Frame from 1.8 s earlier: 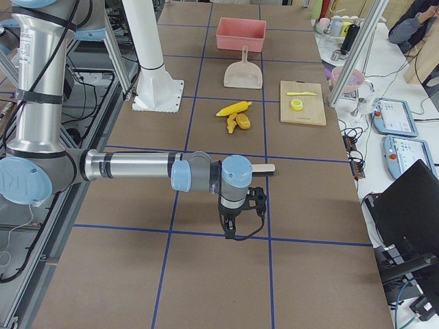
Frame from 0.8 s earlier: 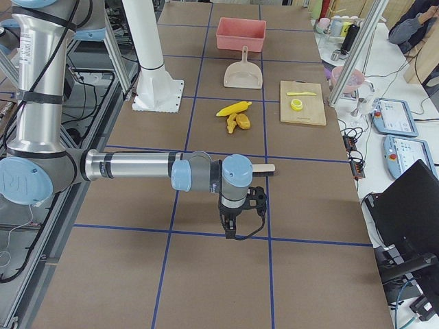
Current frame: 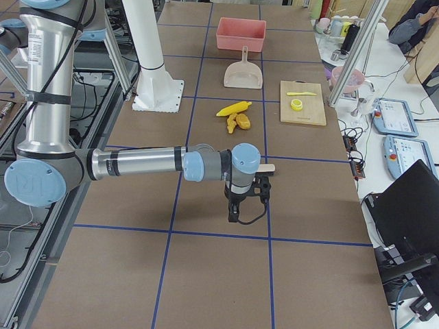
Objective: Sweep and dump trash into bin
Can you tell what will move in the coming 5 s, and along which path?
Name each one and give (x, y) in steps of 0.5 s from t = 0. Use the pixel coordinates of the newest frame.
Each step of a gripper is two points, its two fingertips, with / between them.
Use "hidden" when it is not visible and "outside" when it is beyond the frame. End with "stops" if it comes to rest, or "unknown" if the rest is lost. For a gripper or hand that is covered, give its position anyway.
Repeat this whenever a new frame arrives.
beige hand brush: (245, 169) (245, 169) (245, 168) (243, 167) (243, 169) (244, 172) (248, 170) (252, 167) (256, 164) (264, 163) (266, 159)
robot's left gripper: outside outside/(248, 1) outside/(249, 5) (257, 11)/(252, 17) (262, 20)/(253, 25) (261, 31)/(249, 35) (256, 43)/(243, 45) (251, 55)/(237, 55) (249, 58)/(236, 58) (250, 60)/(237, 60) (248, 61)/(241, 61)
robot's right gripper: (232, 196)/(231, 218) (231, 168)/(231, 184) (224, 163)/(225, 178) (226, 159)/(227, 174) (226, 162)/(227, 176) (223, 169)/(224, 175) (223, 170)/(223, 174) (226, 167)/(227, 172) (233, 163)/(233, 168) (243, 161)/(244, 165) (247, 163)/(249, 168)

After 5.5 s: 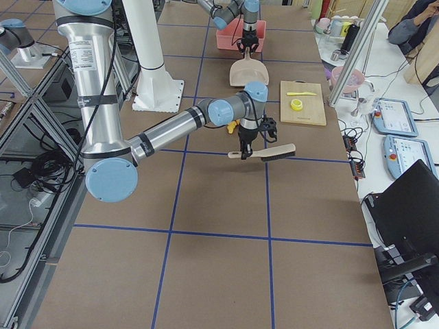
beige hand brush: (264, 154) (254, 137) (244, 122) (237, 124) (229, 127) (222, 129) (219, 129) (217, 126) (219, 121) (221, 115) (221, 104)
beige dustpan: (248, 71) (247, 78) (245, 86) (243, 87) (242, 88) (240, 88) (243, 88) stops
yellow toy corn cob: hidden hidden (234, 108) (234, 108) (234, 108) (234, 108) (234, 108) (234, 107) (233, 106) (233, 104) (233, 98)
orange-brown toy potato: hidden hidden (243, 121) (243, 121) (243, 121) (243, 121) (243, 121) (244, 120) (247, 117) (250, 115) (251, 114)
tan toy ginger root: (231, 123) (231, 123) (231, 123) (232, 122) (232, 121) (233, 121) (232, 120) (233, 118) (236, 114) (239, 110) (241, 107)
robot's left gripper: (249, 59)/(244, 59) (252, 62)/(247, 62) (246, 72)/(241, 72) stops
robot's right gripper: (242, 155)/(243, 160) (232, 128)/(233, 133) (223, 118)/(223, 124) (213, 120)/(212, 125) (207, 130)/(206, 136) (203, 123)/(203, 128) (200, 123)/(199, 127) (200, 124)/(199, 128) (200, 120)/(200, 125) (204, 110)/(204, 115) (206, 97)/(206, 102)

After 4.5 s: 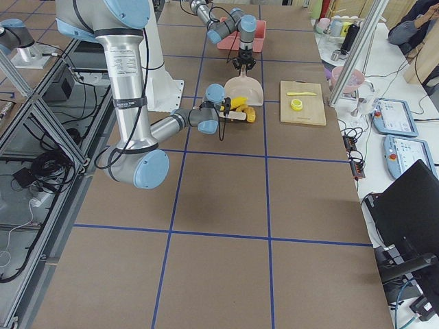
beige hand brush: (221, 114) (221, 103) (223, 97) (228, 93) (232, 93) (234, 113) (229, 122) (232, 114) (235, 106) (235, 100) (234, 95)
yellow toy corn cob: (233, 104) (233, 97) (231, 96) (230, 97) (228, 97) hidden (230, 93) hidden hidden hidden (232, 94)
orange-brown toy potato: (250, 114) (251, 113) (251, 113) (251, 113) (251, 113) (251, 113) (252, 112) (253, 105) (253, 98) (253, 92) (253, 87)
tan toy ginger root: (239, 110) (241, 107) (242, 106) (242, 106) (243, 106) (244, 106) (244, 106) hidden hidden hidden (244, 91)
robot's right gripper: (205, 109)/(204, 114) (206, 97)/(205, 101) (206, 88)/(205, 92) (208, 81)/(207, 86) (217, 87)/(216, 91) (215, 111)/(215, 116) (212, 123)/(213, 127) (217, 117)/(218, 121) (221, 108)/(222, 112) (219, 100)/(220, 104) (219, 93)/(219, 97)

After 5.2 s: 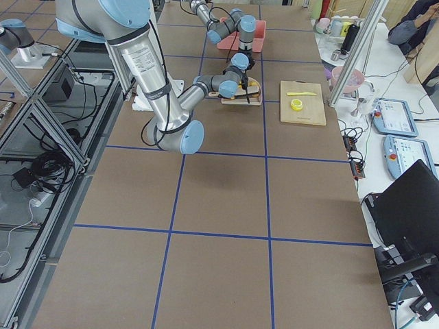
beige hand brush: (234, 93) (240, 91) (245, 89) (259, 106) (263, 128) (253, 151) (242, 174) (240, 183) (239, 188) (242, 188) (243, 187)
beige dustpan: (242, 90) (243, 90) (244, 90) (249, 87) (257, 75) (271, 51) (284, 27) (276, 18) (267, 9) (258, 2) (249, 1)
yellow toy corn cob: (232, 94) (232, 95) (233, 96) hidden hidden hidden (276, 31) (270, 21) (264, 12) (256, 5) (247, 4)
orange-brown toy potato: (252, 85) (253, 87) (254, 89) hidden hidden hidden (292, 23) (284, 15) (275, 6) (268, 1) hidden
tan toy ginger root: (244, 91) (243, 94) (242, 96) hidden hidden hidden (285, 28) (278, 19) (270, 9) (261, 3) (252, 2)
robot's left gripper: (246, 76)/(240, 75) (246, 76)/(241, 76) (247, 76)/(242, 76) (249, 76)/(244, 76) (255, 67)/(249, 68) (266, 42)/(261, 44) (270, 22)/(266, 24) (261, 14)/(258, 16) (250, 7)/(247, 9) (239, 1)/(237, 2) outside
robot's right gripper: (218, 93)/(219, 97) (220, 91)/(220, 95) (225, 87)/(225, 92) (240, 100)/(240, 105) (245, 131)/(245, 135) (228, 159)/(228, 164) (219, 170)/(220, 175) (215, 180)/(215, 185) (216, 186)/(216, 191) (219, 184)/(220, 189) (222, 183)/(223, 188)

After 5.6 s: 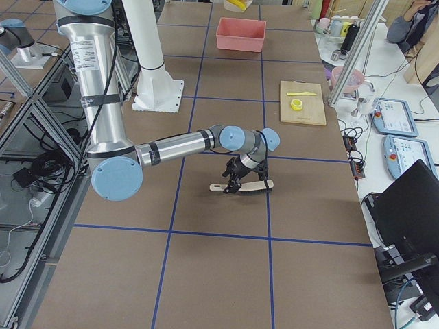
beige dustpan: (237, 0) (232, 5) (229, 10) (225, 14) (221, 16) (215, 14) (213, 13) (214, 12) (225, 8) (237, 4) (239, 19)
yellow toy corn cob: (237, 3) (231, 8) (229, 14) (228, 20) (230, 25) (248, 34) hidden hidden hidden hidden hidden
orange-brown toy potato: hidden (235, 2) (233, 7) (230, 11) (229, 14) (230, 16) (237, 25) (243, 33) (243, 33) (243, 33) hidden
tan toy ginger root: (241, 1) (235, 5) (233, 11) (232, 18) (231, 23) hidden hidden hidden hidden hidden hidden
robot's left gripper: outside (213, 1)/(211, 3) (212, 4)/(210, 5) (208, 7)/(207, 9) (206, 8)/(205, 9) (200, 3)/(199, 5) (196, 2)/(195, 4) (197, 1)/(196, 3) outside outside (231, 0)/(227, 3)
robot's right gripper: (223, 178)/(224, 192) (235, 174)/(236, 192) (243, 195)/(243, 217) (227, 219)/(225, 243) (229, 221)/(227, 244) stops

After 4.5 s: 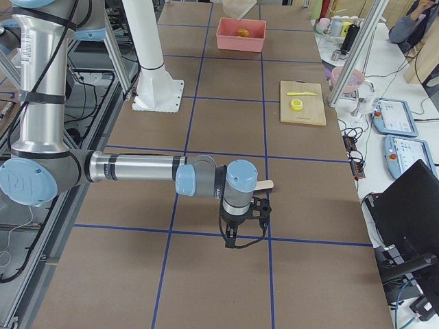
beige dustpan: (237, 4) (239, 19) (239, 37) (235, 60) (228, 69) (225, 73) stops
robot's left gripper: outside (232, 1)/(228, 3) (235, 26)/(230, 27) (234, 49)/(229, 50) (229, 59)/(224, 59) (226, 63)/(221, 63) (229, 62)/(217, 62) (231, 53)/(217, 54) (247, 29)/(234, 34) (256, 4)/(246, 10) outside
robot's right gripper: (231, 220)/(229, 244) (231, 220)/(229, 244) (231, 220)/(229, 244) (231, 220)/(229, 244) (231, 220)/(229, 244) (232, 220)/(229, 244) (232, 220)/(230, 244) (232, 220)/(230, 244) (232, 219)/(230, 243) (231, 216)/(229, 239) (228, 209)/(226, 232)

